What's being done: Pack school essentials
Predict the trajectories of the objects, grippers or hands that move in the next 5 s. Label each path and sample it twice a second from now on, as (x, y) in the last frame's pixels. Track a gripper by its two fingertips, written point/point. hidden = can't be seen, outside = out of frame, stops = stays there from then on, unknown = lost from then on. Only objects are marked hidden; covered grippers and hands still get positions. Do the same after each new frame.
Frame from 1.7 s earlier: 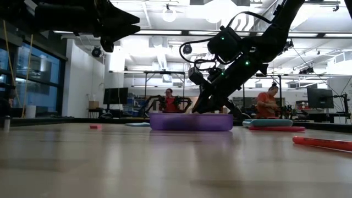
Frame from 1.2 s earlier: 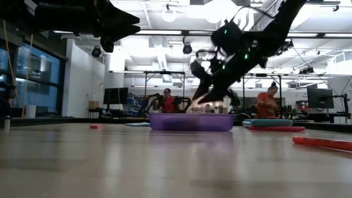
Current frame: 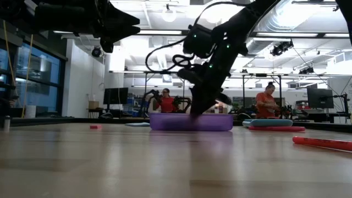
robot's left gripper: (140, 29)/(140, 23) (140, 29)/(140, 23) (140, 29)/(140, 22) (140, 29)/(140, 22) (140, 29)/(140, 22) (140, 29)/(140, 22) (140, 29)/(140, 23) (140, 30)/(139, 24) (140, 26)/(138, 21) (140, 28)/(139, 23) (125, 71)/(131, 67)
robot's right gripper: (192, 118)/(192, 118) (186, 119)/(186, 119) (174, 115)/(174, 115) (169, 112)/(169, 112) (167, 120)/(167, 120) (165, 117)/(165, 117) (163, 101)/(163, 101) (204, 64)/(204, 64) (211, 30)/(211, 30) stops

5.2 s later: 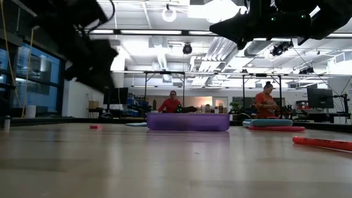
small pink eraser: (96, 127) (96, 127) (96, 127) (96, 127) (111, 95) (131, 56) (150, 27) (161, 21) (173, 48) (190, 83) (201, 111)
robot's left gripper: (106, 94)/(114, 93) (93, 120)/(106, 122) (91, 128)/(106, 129) (95, 130)/(102, 131) (98, 127)/(103, 128) (127, 76)/(131, 75) (158, 13)/(158, 9) (169, 24)/(170, 20) (173, 43)/(175, 41) (192, 96)/(194, 96) (206, 106)/(209, 107)
robot's right gripper: (209, 29)/(209, 29) (209, 29)/(209, 29) (209, 30)/(209, 30) (209, 30)/(209, 30) (209, 30)/(209, 30) (209, 32)/(209, 32) (209, 34)/(209, 34) (210, 33)/(210, 33) (211, 17)/(211, 17) stops

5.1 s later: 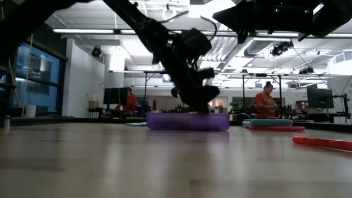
robot's left gripper: (205, 113)/(207, 114) (202, 114)/(205, 115) (200, 113)/(204, 114) (202, 111)/(209, 113) (184, 74)/(190, 77) (145, 22)/(146, 15) (126, 6)/outside stops
robot's right gripper: (212, 16)/(212, 16) (212, 17)/(212, 17) (212, 17)/(212, 17) (212, 19)/(212, 19) (212, 20)/(212, 20) (212, 20)/(212, 20) (212, 20)/(212, 20) (212, 28)/(212, 28) (272, 104)/(272, 104) (289, 116)/(294, 115) (296, 127)/(300, 123)

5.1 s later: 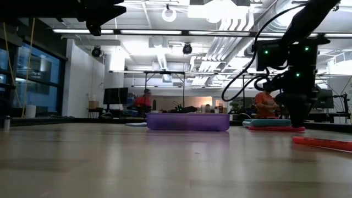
pink highlighter: (277, 129) (277, 129) (277, 129) (279, 129) (289, 112) (205, 22) (184, 18) (190, 79) (192, 104) (192, 120) (191, 127)
robot's right gripper: (296, 128)/(300, 125) (294, 129)/(298, 127) (297, 135)/(300, 133) (299, 134)/(299, 134) (313, 112)/(313, 112) (206, 36)/(206, 37) (186, 36)/(186, 36) (201, 90)/(201, 90) (208, 112)/(208, 112) (211, 117)/(212, 117) (214, 110)/(214, 109)

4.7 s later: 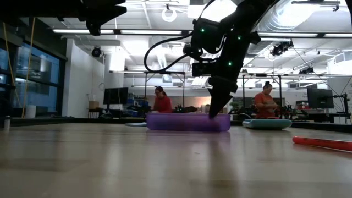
orange-red highlighter: (330, 144) (330, 144) (330, 144) (330, 144) (330, 144) (330, 144) (330, 144) (329, 144) (328, 145) (325, 145) (320, 145)
robot's right gripper: (211, 118)/(212, 117) (212, 86)/(213, 85) (212, 13)/(212, 19) (211, 17)/(211, 22) (211, 17)/(211, 23) (209, 17)/(209, 24) (269, 47)/(272, 56) outside (326, 139)/(331, 137) (312, 149)/(321, 147) (303, 148)/(303, 148)

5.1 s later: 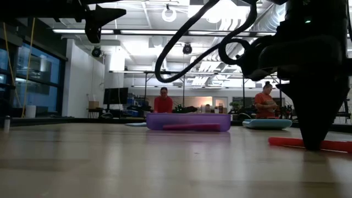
orange-red highlighter: (319, 145) (242, 89) (194, 54) (182, 45) (183, 58) (187, 80) (190, 102) (191, 112) (190, 121) (189, 127) (189, 127)
robot's left gripper: (126, 11)/outside (126, 11)/outside (126, 5)/outside (137, 23)/(135, 13) (140, 17)/(140, 9) (140, 18)/(140, 10) (140, 18)/(140, 10) (140, 18)/(140, 10) (140, 18)/(140, 10) (132, 20)/(131, 11) (126, 16)/(124, 8)
robot's right gripper: (303, 146)/(303, 146) (229, 69)/(229, 69) (177, 48)/(177, 48) (182, 41)/(182, 41) (176, 32)/(176, 32) (178, 98)/(178, 98) (185, 106)/(185, 106) (183, 109)/(183, 109) (182, 109)/(183, 106) (206, 91)/(208, 86) (210, 30)/(210, 34)

